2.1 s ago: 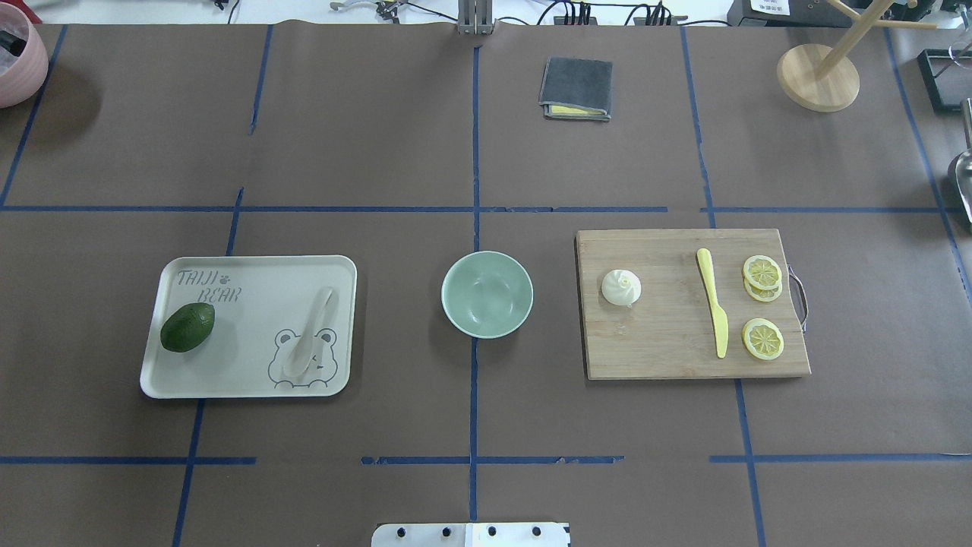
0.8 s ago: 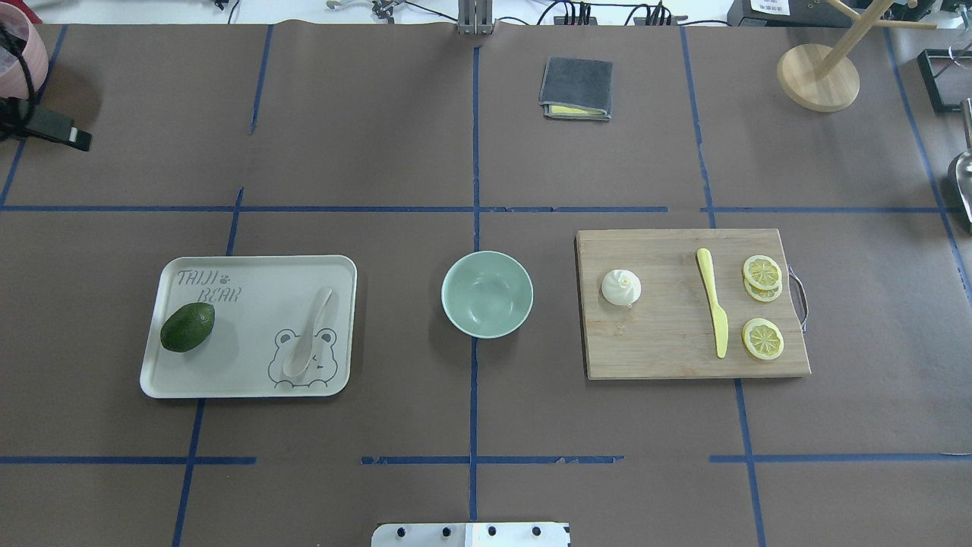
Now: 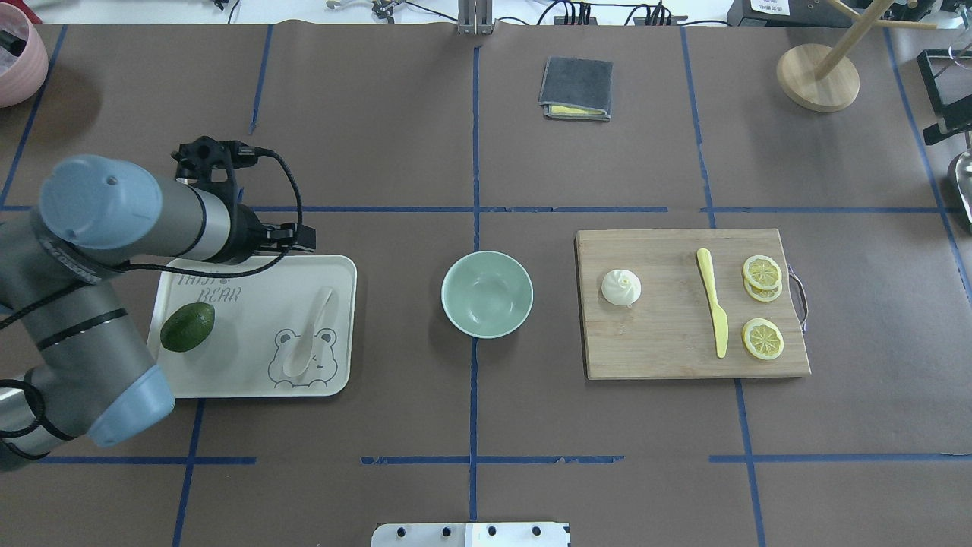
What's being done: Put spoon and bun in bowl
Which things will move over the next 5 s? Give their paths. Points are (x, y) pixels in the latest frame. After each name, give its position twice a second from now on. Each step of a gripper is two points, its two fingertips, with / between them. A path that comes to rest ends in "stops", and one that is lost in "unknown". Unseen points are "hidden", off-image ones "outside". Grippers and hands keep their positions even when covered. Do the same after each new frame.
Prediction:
white ceramic spoon: (311, 334) (311, 334) (311, 334) (311, 334) (311, 334) (310, 335) (309, 328) (319, 285) (401, 262) (416, 263) (421, 264)
robot's left gripper: (254, 243)/(305, 242) (283, 277)/(326, 276) (297, 300)/(334, 300) (303, 311)/(335, 312) (304, 314)/(328, 315) (313, 316)/(323, 316) (303, 309)/(313, 309) (335, 251)/(345, 249) (387, 233)/(397, 229) (404, 234)/(414, 229) (406, 235)/(416, 230)
robot's right gripper: (929, 139)/outside (834, 175)/(891, 177) (776, 207)/(834, 208) (741, 219)/(798, 221) (723, 231)/(780, 232) (713, 245)/(769, 244) (702, 254)/(758, 252) (673, 264)/(728, 260) (604, 283)/(659, 282) (596, 296)/(648, 295) (611, 281)/(631, 281)

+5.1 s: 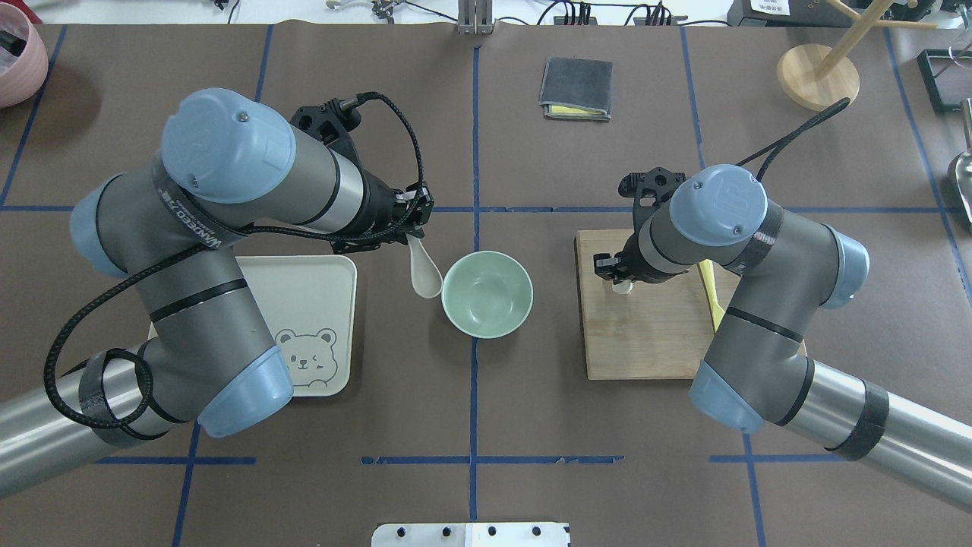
white ceramic spoon: (422, 264) (442, 283) (458, 295) (471, 294) (481, 291) (483, 285) stops
white steamed bun: (623, 277) (621, 271) (619, 262) (614, 254) (607, 246) (582, 240) (531, 245) (501, 255) (488, 260) (474, 265) (480, 278)
robot's left gripper: (408, 236)/(418, 231) (431, 262)/(440, 257) (455, 268)/(463, 263) (462, 264)/(471, 259) (447, 267)/(483, 246) (422, 247)/(474, 223) (346, 203)/(405, 192) (261, 163)/(325, 163) (205, 141)/(270, 147) (172, 126)/(238, 135) (155, 124)/(221, 136)
robot's right gripper: (615, 279)/(627, 279) (613, 269)/(623, 269) (610, 263)/(618, 263) (606, 254)/(614, 254) (601, 245)/(609, 245) (569, 232)/(578, 232) (520, 246)/(528, 246) (494, 258)/(503, 257) (482, 265)/(506, 264) (462, 264)/(522, 264) (462, 264)/(522, 264)

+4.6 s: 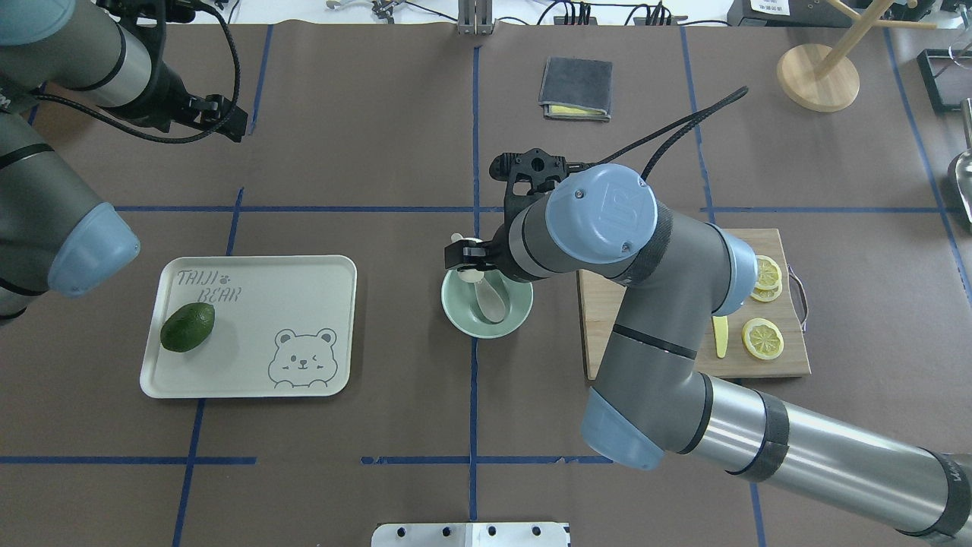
white steamed bun: (472, 266) (481, 280) (489, 294) (498, 308) stops
robot's left gripper: (170, 124)/(236, 135) (150, 124)/(217, 136) (107, 112)/(175, 128) (22, 106)/(92, 124) outside outside outside outside outside outside outside
robot's right gripper: (462, 264)/(522, 264) (462, 264)/(522, 264) (462, 262)/(523, 263) (503, 240)/(563, 242) (626, 204)/(689, 196) (843, 178)/(902, 162) outside outside outside outside outside

